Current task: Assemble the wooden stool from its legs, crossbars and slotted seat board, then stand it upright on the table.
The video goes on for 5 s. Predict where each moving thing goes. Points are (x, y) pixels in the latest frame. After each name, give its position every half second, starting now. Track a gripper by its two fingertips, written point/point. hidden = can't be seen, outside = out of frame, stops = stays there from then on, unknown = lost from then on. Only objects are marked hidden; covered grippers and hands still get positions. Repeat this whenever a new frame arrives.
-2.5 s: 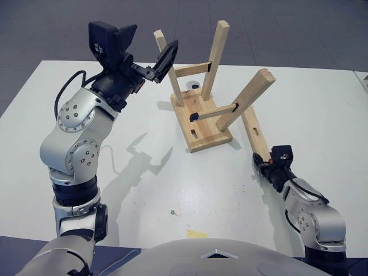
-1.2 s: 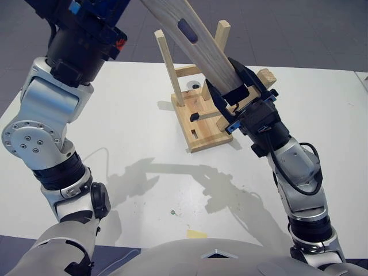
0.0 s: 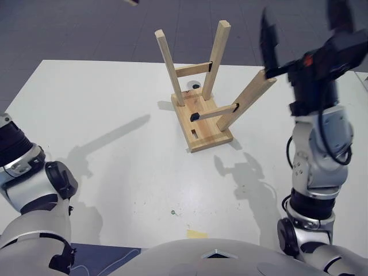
wooden stool frame: (210, 97) (207, 97) (193, 95) (193, 94) (193, 93) (198, 92) (202, 92) (211, 94) (213, 106) stops
slotted wooden leg: (130, 1) (101, 51) (98, 59) (112, 67) (121, 72) (126, 75) (130, 79) (139, 85) (147, 84) (154, 89) (160, 94)
left gripper: outside (71, 2)/(94, 5) (67, 14)/(89, 17) (87, 26)/(107, 28) (98, 31)/(117, 34) (103, 35)/(122, 38) (108, 39)/(127, 42) (117, 45)/(135, 47) (124, 43)/(142, 44) (130, 49)/(147, 49) (136, 54)/(151, 54)
right gripper: (265, 7)/(333, 0) (246, 97)/(280, 72) (202, 131)/(222, 98) (151, 104)/(178, 78) (140, 101)/(165, 77) (164, 98)/(183, 80) (187, 95)/(201, 83) (209, 103)/(219, 89) (215, 102)/(225, 90) (212, 106)/(222, 93) (209, 111)/(220, 97)

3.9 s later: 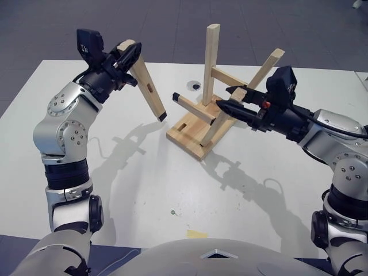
slotted wooden leg: (146, 83) (152, 88) (159, 93) (160, 95) (151, 94) (145, 87) (146, 83) (153, 89) (160, 94) (163, 97) (162, 98)
left gripper: (123, 42)/(141, 43) (129, 47)/(146, 48) (135, 53)/(150, 53) (136, 55)/(152, 56) (126, 55)/(143, 55) (116, 47)/(133, 47) (116, 42)/(133, 42) (127, 49)/(144, 49) (138, 55)/(154, 57) (144, 59)/(160, 62) (143, 61)/(160, 64)
right gripper: (216, 101)/(225, 89) (212, 106)/(223, 93) (209, 110)/(220, 96) (208, 112)/(218, 98) (207, 112)/(218, 98) (206, 112)/(217, 97) (206, 111)/(217, 97) (206, 111)/(217, 97) (205, 111)/(216, 97) (203, 110)/(214, 96) (200, 110)/(211, 96)

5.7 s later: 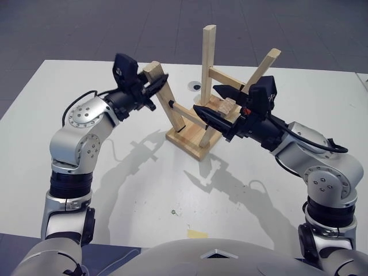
wooden stool frame: (211, 105) (211, 105) (211, 105) (210, 105) (208, 104) (207, 103) (201, 104) (191, 106) (191, 108) (193, 109) (198, 111)
slotted wooden leg: (167, 99) (167, 99) (167, 99) (166, 99) (165, 99) (164, 99) (158, 94) (150, 85) (155, 84) (159, 84) (163, 86)
left gripper: (147, 70)/(168, 75) outside (170, 16)/(202, 38) (147, 0)/(185, 0) (141, 8)/(179, 10) (111, 10)/(150, 14) (38, 13)/(80, 13) (64, 47)/(101, 52) (111, 85)/(137, 101) (151, 116)/(168, 141) (160, 122)/(173, 147)
right gripper: (193, 106)/(213, 87) (198, 79)/(223, 60) (212, 28)/(236, 22) (217, 0)/(239, 0) (220, 4)/(240, 9) (224, 32)/(243, 37) (212, 136)/(232, 122) (191, 176)/(205, 150) (200, 168)/(211, 141) (208, 162)/(218, 134) (216, 158)/(227, 134)

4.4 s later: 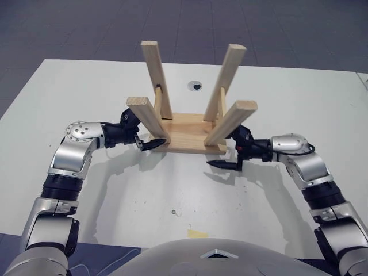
wooden stool frame: (191, 109) (197, 110) (202, 111) (203, 112) (199, 113) (192, 116) (189, 117) (189, 117) (188, 119) (194, 104) (203, 75)
slotted wooden leg: (159, 83) (162, 85) (166, 88) (167, 88) (166, 88) hidden hidden hidden hidden hidden (167, 103)
left gripper: (149, 115)/(167, 140) (158, 121)/(172, 146) (166, 127)/(177, 151) (170, 130)/(180, 147) (164, 124)/(169, 132) (145, 95)/(150, 98) (139, 91)/(143, 96) (150, 127)/(152, 142) (153, 143)/(155, 156) (150, 125)/(152, 129) (142, 64)/(150, 58)
right gripper: (206, 162)/(217, 134) (214, 159)/(225, 134) (222, 156)/(233, 134) (222, 153)/(229, 139) (227, 137)/(233, 131) (238, 108)/(243, 106) (239, 106)/(244, 101) (223, 142)/(231, 126) (216, 154)/(225, 140) (231, 125)/(236, 120) (272, 55)/(278, 57)

